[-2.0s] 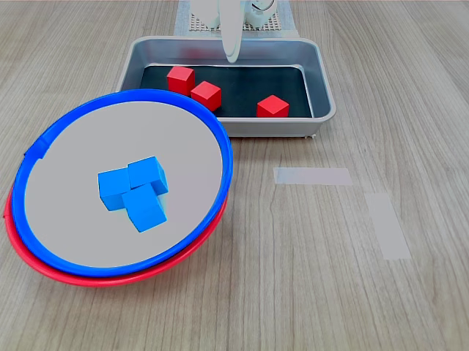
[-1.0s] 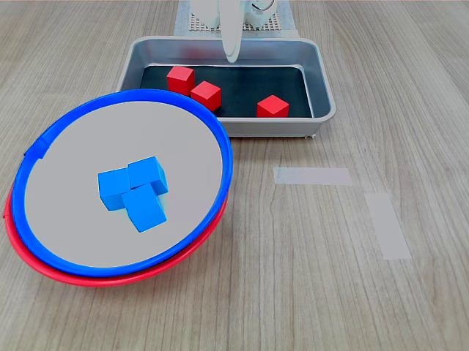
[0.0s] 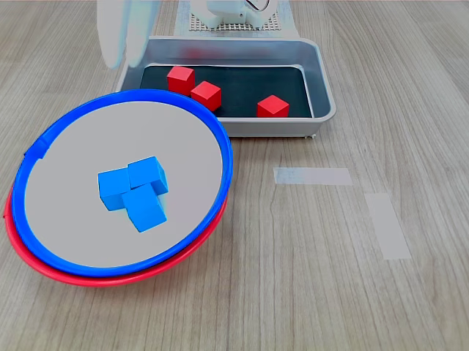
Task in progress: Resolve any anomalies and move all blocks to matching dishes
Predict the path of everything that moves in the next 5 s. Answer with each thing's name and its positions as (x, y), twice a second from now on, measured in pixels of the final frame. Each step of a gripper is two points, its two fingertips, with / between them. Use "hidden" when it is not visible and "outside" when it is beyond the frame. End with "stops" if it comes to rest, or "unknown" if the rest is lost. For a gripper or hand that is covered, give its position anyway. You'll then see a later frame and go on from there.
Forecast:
blue-rimmed dish: (122, 183) (118, 186) (116, 182) (116, 174) (116, 165) (150, 150) (269, 138) (339, 180) (354, 191) stops
blue cube: (115, 189) (109, 192) (108, 193) (111, 192) (113, 192) (144, 183) (257, 175) (330, 214) (348, 225) stops
blue cube: (148, 177) (143, 180) (142, 179) (144, 176) (145, 173) (174, 158) (278, 144) (338, 185) (352, 199) stops
blue cube: (144, 208) (139, 211) (141, 211) (148, 209) (155, 206) (190, 191) (308, 174) (371, 207) (385, 217) stops
white robot gripper: (133, 66)/(112, 68) (140, 104)/(127, 110) (139, 114)/(129, 122) (132, 105)/(123, 114) (126, 97)/(117, 105) (140, 84)/(133, 91) (214, 79)/(217, 86) (266, 123)/(281, 137) (278, 139)/(298, 156) (256, 115)/(278, 126) (240, 84)/(262, 92)

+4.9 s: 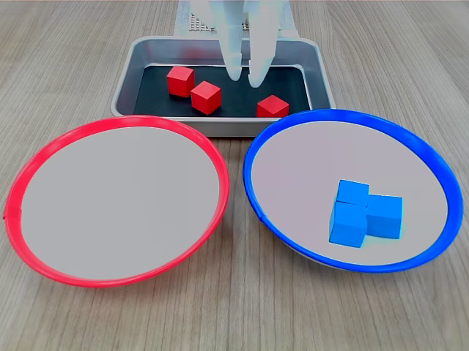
red cube: (273, 110) (273, 110) (266, 103) (172, 177) (127, 224) (144, 227) (144, 227) (144, 227) (144, 227) (145, 213) (145, 210)
red cube: (206, 97) (206, 97) (206, 97) (206, 97) (206, 97) (206, 97) (206, 97) (213, 82) (125, 175) (124, 227) (128, 235)
white robot gripper: (235, 80)/(255, 87) (257, 100)/(291, 113) (256, 102)/(278, 116) (175, 138)/(175, 154) (141, 118)/(132, 130) (174, 59)/(190, 72) (191, 95)/(219, 108) (205, 82)/(220, 96) (133, 138)/(125, 155) (136, 76)/(128, 89) (171, 72)/(171, 83)

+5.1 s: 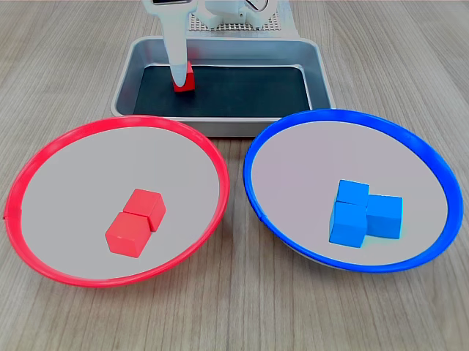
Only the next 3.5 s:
red cube: (128, 235) (128, 235) (128, 235) (146, 237) stops
red cube: (182, 77) (186, 83) (125, 99) (116, 221) stops
white robot gripper: (179, 75)/(180, 86) (182, 81)/(187, 95) (135, 94)/(112, 110) (102, 156)/(81, 170) (240, 45)/(238, 39) (241, 59)/(240, 53) (236, 60)/(235, 54) (232, 61)/(230, 55)

